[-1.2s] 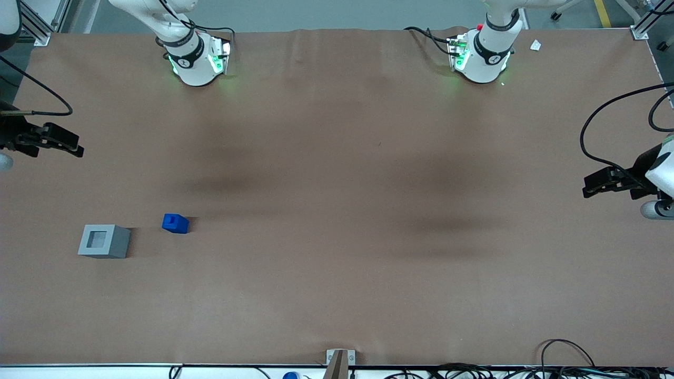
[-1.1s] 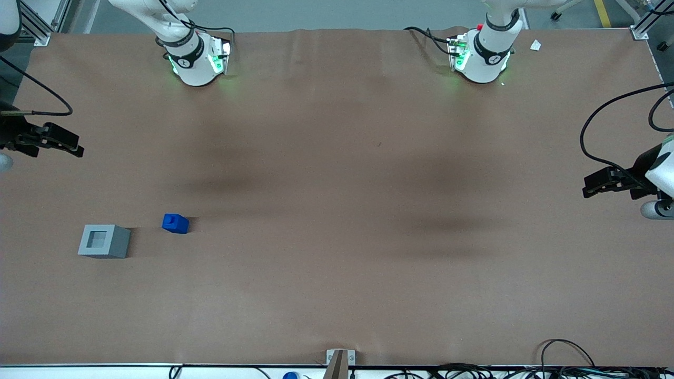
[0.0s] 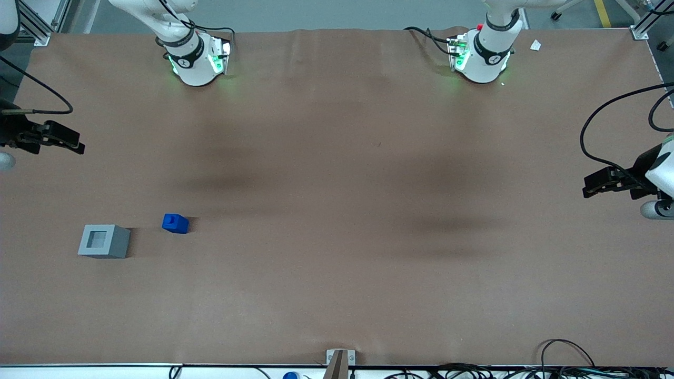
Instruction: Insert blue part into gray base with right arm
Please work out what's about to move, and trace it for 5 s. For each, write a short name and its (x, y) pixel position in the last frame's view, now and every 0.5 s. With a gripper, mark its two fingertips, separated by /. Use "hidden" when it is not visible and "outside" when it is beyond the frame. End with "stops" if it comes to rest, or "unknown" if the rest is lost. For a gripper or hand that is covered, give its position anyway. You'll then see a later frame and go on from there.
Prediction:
blue block part: (176, 223) (176, 223) (176, 223) (176, 223) (176, 223) (176, 223) (177, 224) (177, 225) (150, 228) (124, 230) (103, 234)
gripper: (43, 151)/(83, 150) (69, 163)/(106, 162) (104, 202)/(137, 200) (138, 217)/(167, 215) (153, 218)/(176, 217) (160, 221)/(181, 220) (168, 220)/(186, 219) (168, 221)/(182, 221) (139, 224)/(155, 225) (115, 224)/(132, 226) (89, 228)/(106, 230)

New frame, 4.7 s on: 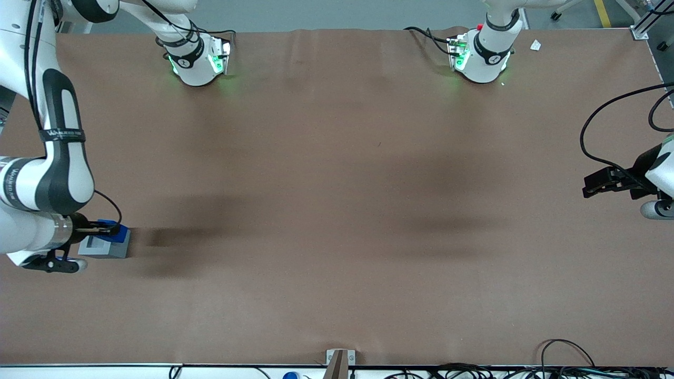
blue block part: (113, 232) (95, 236) stops
gripper: (101, 226)/(118, 228) (83, 231)/(100, 232) (78, 233)/(94, 233) (78, 233)/(94, 233) (79, 233)/(95, 233) (81, 233)/(97, 233) (76, 234)/(101, 234) (55, 241)/(88, 240) (32, 208)/(69, 204) (46, 156)/(87, 153) (50, 135)/(91, 132)

